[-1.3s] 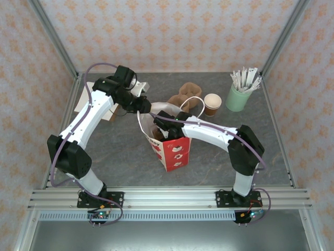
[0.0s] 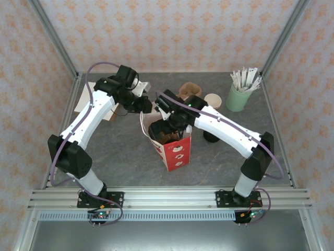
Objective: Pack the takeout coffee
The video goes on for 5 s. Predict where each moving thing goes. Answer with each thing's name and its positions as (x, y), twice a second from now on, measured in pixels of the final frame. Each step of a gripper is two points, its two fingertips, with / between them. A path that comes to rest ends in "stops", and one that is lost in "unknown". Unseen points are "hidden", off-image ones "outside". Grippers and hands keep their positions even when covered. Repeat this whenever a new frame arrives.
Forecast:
white wrapped straw: (247, 85) hidden hidden hidden hidden hidden hidden (247, 80) (230, 79) (184, 103) (165, 123)
robot's left gripper: (149, 111)/(151, 111) (149, 111)/(151, 111) (146, 106)/(156, 106) (130, 92)/(147, 91) (105, 98)/(126, 96) (103, 99)/(124, 97) (103, 99)/(124, 97) (101, 100)/(122, 98) (97, 102)/(119, 99) stops
robot's right gripper: (154, 136)/(173, 129) (154, 124)/(173, 117) (182, 94)/(202, 91) (231, 83)/(250, 84) (230, 80)/(244, 81) (235, 77)/(241, 77) (242, 76)/(242, 76) (254, 73)/(254, 73) (246, 72)/(246, 72) (196, 91)/(196, 91) (167, 109)/(167, 108)

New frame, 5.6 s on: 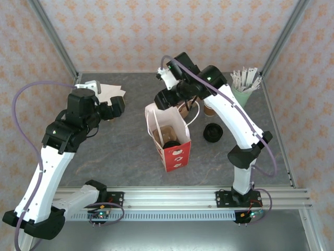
white paper napkin: (100, 100) (100, 100) (100, 100) (100, 100) (100, 100) (101, 97) (108, 83) (115, 68) (133, 71) (145, 82) (157, 98)
robot's left gripper: (97, 104)/(119, 100) (96, 99)/(115, 93) (105, 100)/(122, 103) (109, 101)/(122, 108) (112, 102)/(118, 107) (114, 105)/(116, 106) (113, 98)/(113, 98) (99, 69)/(99, 69) (106, 59)/(106, 59) (123, 63)/(123, 63) (139, 71)/(139, 71)
robot's right gripper: (158, 104)/(167, 99) (193, 87)/(212, 81) (211, 96)/(236, 92) (212, 95)/(238, 92) (211, 95)/(236, 91) (211, 95)/(236, 91) (211, 95)/(236, 92) (215, 94)/(241, 92) stops

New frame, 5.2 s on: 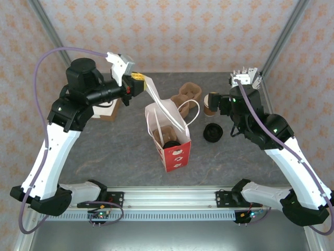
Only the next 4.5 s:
white paper napkin: (162, 105) (168, 117) (173, 119) (174, 123) (172, 127) stops
robot's left gripper: (148, 79)/(148, 79) (156, 93)/(156, 93) (163, 101)/(163, 101) (170, 112)/(170, 113) (168, 104)/(172, 112) (151, 82)/(164, 98) (89, 90)/(114, 87) (84, 118)/(105, 112) (89, 117)/(109, 114) (103, 118)/(121, 118)
robot's right gripper: (215, 94)/(241, 93) (215, 95)/(240, 94) (215, 95)/(241, 94) (216, 96)/(241, 95) (216, 95)/(242, 95) (216, 95)/(241, 95) (242, 103)/(264, 110) (241, 125)/(259, 134) (230, 117)/(247, 123) (229, 115)/(246, 121)

